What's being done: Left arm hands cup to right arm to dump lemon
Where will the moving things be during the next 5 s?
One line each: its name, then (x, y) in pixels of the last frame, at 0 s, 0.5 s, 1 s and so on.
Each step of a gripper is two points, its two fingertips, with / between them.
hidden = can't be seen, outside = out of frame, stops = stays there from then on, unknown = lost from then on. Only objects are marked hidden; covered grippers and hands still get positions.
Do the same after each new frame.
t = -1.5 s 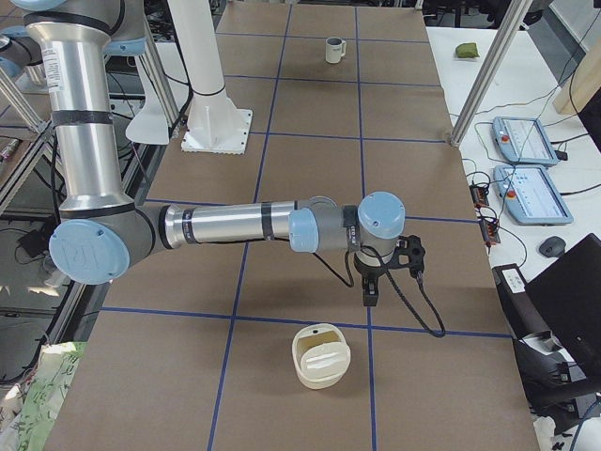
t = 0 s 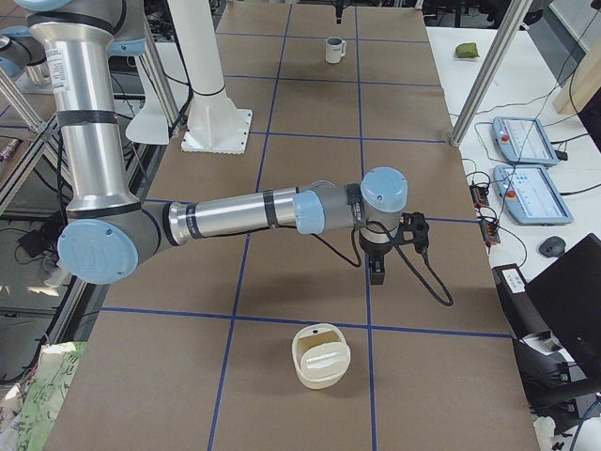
white mug: (334, 50) (334, 50) (334, 50) (334, 50) (334, 50) (334, 50) (335, 50) (338, 50) (347, 46) (356, 45) (363, 56)
robot's left gripper: (339, 17)/(337, 26) (340, 25)/(338, 34) (338, 31)/(336, 40) (337, 35)/(334, 44) (336, 38)/(333, 45) (336, 40)/(334, 46) (337, 41)/(335, 47) (334, 45)/(334, 45) (343, 39)/(343, 39) (356, 36)/(356, 36) (368, 41)/(369, 41)
robot's right gripper: (371, 247)/(375, 279) (372, 245)/(375, 277) (372, 245)/(375, 277) (372, 246)/(375, 278) (372, 246)/(375, 278) (372, 246)/(375, 278) (372, 244)/(376, 276) (374, 238)/(378, 270) (377, 232)/(384, 263) (389, 203)/(399, 229) (387, 159)/(400, 178)

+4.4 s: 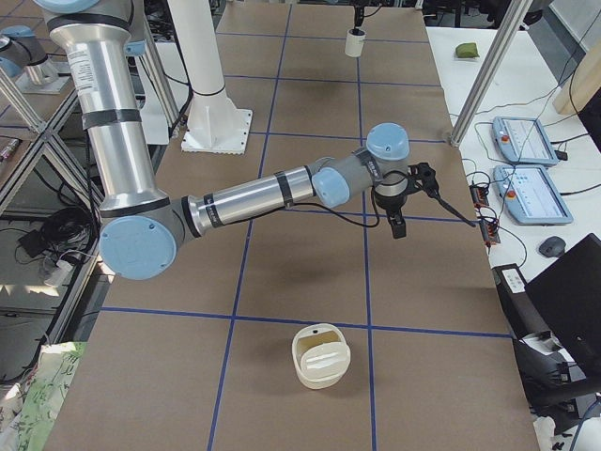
white mug: (355, 43) (362, 54) (369, 65) (375, 74) (381, 82) (380, 87) (374, 91) (368, 94) (363, 98) (359, 100) (355, 103)
robot's left gripper: (354, 36)/(354, 36) (368, 40)/(368, 40) (369, 52)/(369, 52) (373, 68)/(373, 69) (381, 74)/(381, 74) (379, 78)/(380, 79) (371, 83)/(372, 84) (368, 85)/(368, 85) (362, 90)/(362, 91) (359, 90)/(359, 91) (355, 93)/(355, 94)
robot's right gripper: (387, 209)/(397, 236) (389, 165)/(402, 185) (367, 128)/(380, 144) (343, 107)/(355, 119) (337, 100)/(348, 111) (338, 99)/(347, 108) (337, 104)/(346, 114) stops

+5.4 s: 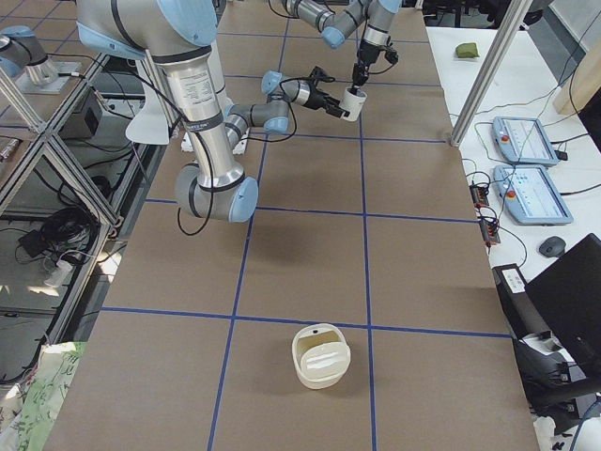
white mug: (352, 104) (351, 104) (349, 104) (348, 103) (348, 104) (350, 107) (352, 110) (350, 126) (342, 166) (334, 207) (323, 252)
robot's left gripper: (352, 95)/(352, 96) (349, 95)/(350, 96) (348, 95)/(349, 95) (348, 94)/(348, 94) (347, 93)/(347, 93) (343, 90)/(345, 93) (347, 81)/(350, 87) (362, 68)/(367, 74) (368, 63)/(374, 69) (373, 62)/(379, 69) (380, 59)/(383, 67)
robot's right gripper: (340, 105)/(349, 115) (340, 105)/(349, 115) (341, 105)/(350, 115) (342, 105)/(351, 115) (342, 106)/(351, 116) (342, 106)/(350, 115) (343, 107)/(351, 116) (355, 131)/(361, 143) (353, 170)/(358, 187) (333, 203)/(338, 225) (321, 243)/(325, 271)

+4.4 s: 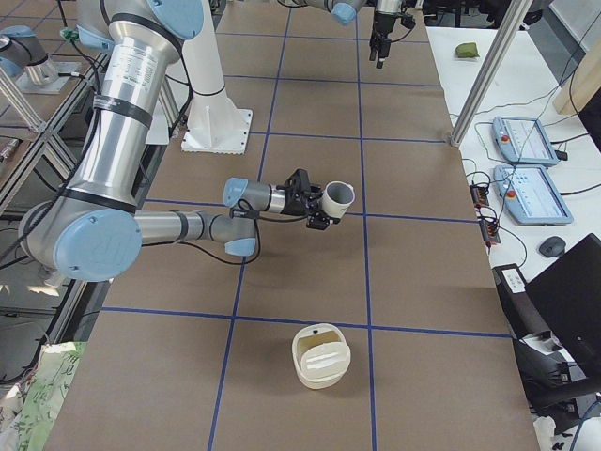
white mug: (335, 200) (324, 246) (321, 274) (320, 286) (319, 295) (319, 302) (321, 304) (323, 306) (325, 304) (326, 297) (328, 290)
yellow lemon: hidden (319, 254) (315, 273) hidden hidden hidden hidden (320, 333) hidden hidden hidden
robot's left gripper: (372, 63)/(378, 69) (379, 60)/(383, 68) (385, 47)/(386, 55) (388, 35)/(388, 44) (389, 34)/(388, 43) stops
robot's right gripper: (336, 199)/(341, 220) (322, 237)/(327, 263) (319, 262)/(319, 292) (311, 272)/(307, 301) (316, 277)/(308, 302) (327, 278)/(315, 294) (334, 285)/(319, 291) (340, 293)/(324, 292) (337, 293)/(321, 287) (337, 289)/(322, 283) (339, 272)/(326, 277)

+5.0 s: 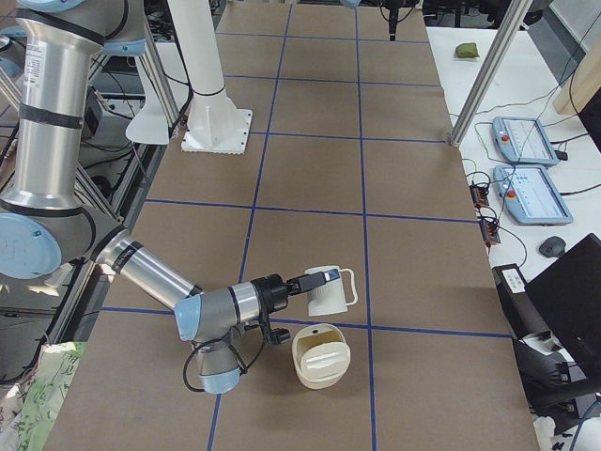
white mug: (328, 290) (326, 279) (339, 266) (362, 251) (393, 236) (411, 213) (399, 173) (387, 132) (377, 100) (372, 92) (369, 87)
robot's left gripper: (393, 31)/(391, 42) (392, 31)/(391, 42) (392, 32)/(390, 42) (390, 34)/(389, 44) (388, 36)/(387, 46) (387, 37)/(386, 47) (386, 38)/(386, 47) (386, 40)/(388, 47) (379, 51)/(384, 56) (373, 59)/(378, 63) (371, 62)/(375, 65)
robot's right gripper: (339, 273)/(325, 277) (329, 254)/(322, 275) (328, 245)/(328, 274) (353, 234)/(357, 266) (388, 226)/(397, 253) (407, 220)/(419, 239) (407, 168)/(417, 177) (390, 126)/(396, 132) (375, 106)/(380, 111) (369, 98)/(373, 102) (367, 96)/(371, 101)

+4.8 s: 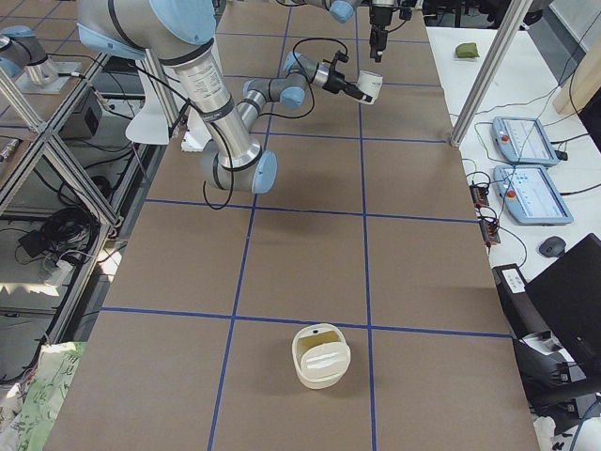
white mug: (369, 87) (369, 87) (369, 87) (369, 87) (369, 87) (369, 87) (369, 87) (371, 86) (373, 83) (378, 79) (398, 60)
robot's left gripper: (372, 60)/(377, 64) (368, 66)/(372, 69) (365, 70)/(368, 74) (366, 73)/(369, 76) (366, 76)/(369, 78) (366, 78)/(368, 80) (365, 80)/(366, 82) (364, 82)/(365, 83) (364, 82)/(365, 82) (374, 75)/(374, 75) (396, 56)/(396, 56)

